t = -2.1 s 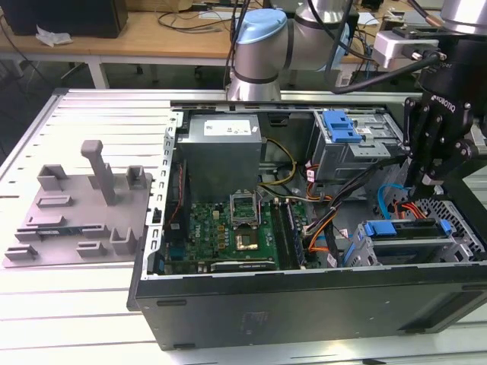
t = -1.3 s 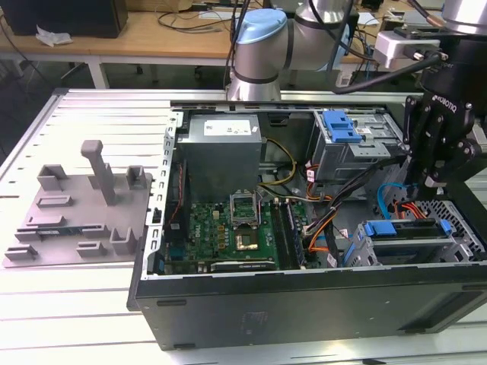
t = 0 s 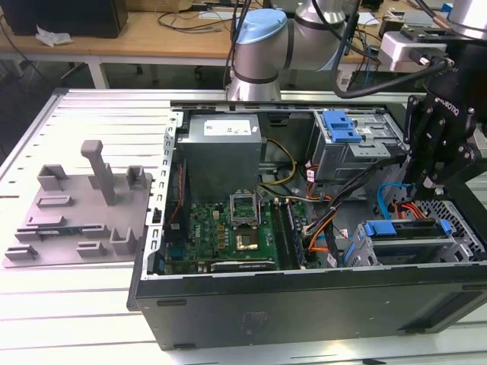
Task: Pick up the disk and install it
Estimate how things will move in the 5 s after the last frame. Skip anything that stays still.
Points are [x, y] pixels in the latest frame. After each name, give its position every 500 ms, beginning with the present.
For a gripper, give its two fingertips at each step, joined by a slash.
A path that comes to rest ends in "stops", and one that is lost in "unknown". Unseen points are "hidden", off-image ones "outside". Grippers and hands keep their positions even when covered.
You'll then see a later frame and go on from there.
gripper: [413, 182]/[422, 196] [414, 183]/[424, 197] [416, 185]/[423, 194] [417, 186]/[422, 194] [419, 190]/[419, 190] [419, 190]/[419, 190] [417, 188]/[421, 193] [415, 183]/[424, 197] [414, 184]/[423, 198] [417, 190]/[419, 193] [417, 189]/[419, 193]

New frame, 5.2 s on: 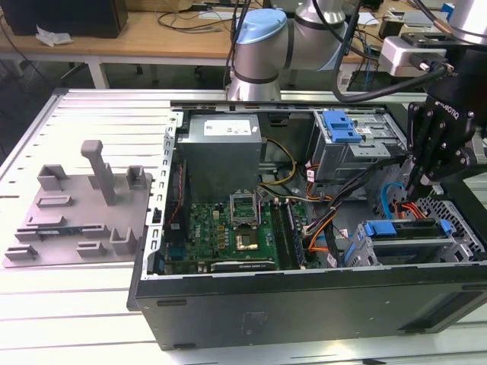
gripper: [417, 189]/[419, 193] [416, 188]/[418, 192] [416, 189]/[418, 192] [420, 195]/[423, 199] [420, 201]/[422, 205] [420, 201]/[422, 205] [420, 202]/[422, 206] stops

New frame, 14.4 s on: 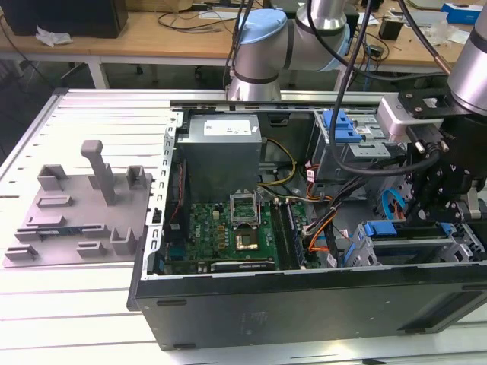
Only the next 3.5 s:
gripper: [416, 215]/[418, 219] [415, 216]/[417, 220] [414, 217]/[416, 221] [414, 215]/[418, 221] [419, 207]/[423, 216] stops

